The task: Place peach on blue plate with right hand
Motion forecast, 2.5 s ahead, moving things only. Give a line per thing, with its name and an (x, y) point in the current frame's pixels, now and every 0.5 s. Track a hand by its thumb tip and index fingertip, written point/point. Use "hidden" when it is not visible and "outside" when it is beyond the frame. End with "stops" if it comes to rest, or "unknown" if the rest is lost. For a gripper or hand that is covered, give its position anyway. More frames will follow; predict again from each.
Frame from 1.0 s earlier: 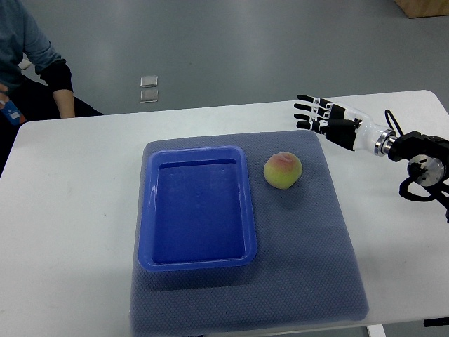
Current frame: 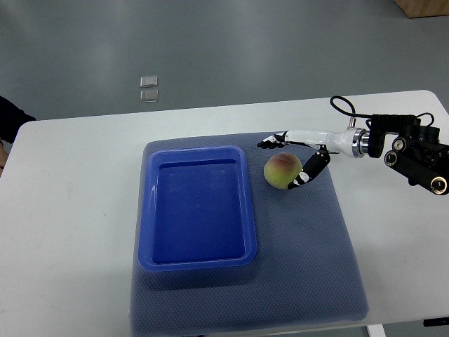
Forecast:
yellow-red peach: (283, 171) (255, 165) (228, 160) (206, 194) stops
white and black robot hand: (289, 187)/(259, 145) (262, 183)/(234, 147) (234, 179)/(209, 149) (217, 201)/(188, 167) (236, 161)/(217, 127) (260, 123)/(259, 107)

